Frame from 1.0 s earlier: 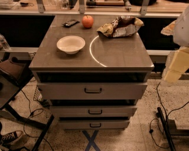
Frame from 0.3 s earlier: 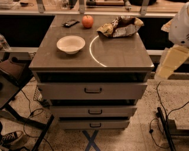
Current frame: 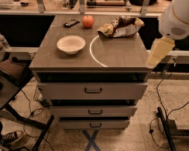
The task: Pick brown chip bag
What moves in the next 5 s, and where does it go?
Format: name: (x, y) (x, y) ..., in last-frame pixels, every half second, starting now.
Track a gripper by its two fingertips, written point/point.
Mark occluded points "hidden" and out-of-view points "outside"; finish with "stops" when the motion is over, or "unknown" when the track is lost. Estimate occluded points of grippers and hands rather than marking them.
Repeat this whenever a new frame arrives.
robot gripper with yellow fingers: (150, 67)/(150, 59) (145, 48)/(145, 42) (143, 38)/(143, 32) (135, 37)/(135, 30) (127, 38)/(128, 30) (124, 38)/(125, 30) (121, 38)/(121, 29) (118, 37)/(118, 28) (114, 36)/(116, 27) (113, 35)/(115, 28) (113, 33)/(114, 28)

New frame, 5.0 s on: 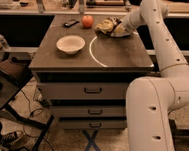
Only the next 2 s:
brown chip bag: (117, 27) (117, 26) (117, 26) (117, 24) (117, 17)
robot gripper with yellow fingers: (113, 33)/(114, 28) (114, 32)/(114, 28) (114, 31)/(115, 28) (114, 28)/(114, 25) (113, 18)/(113, 15)

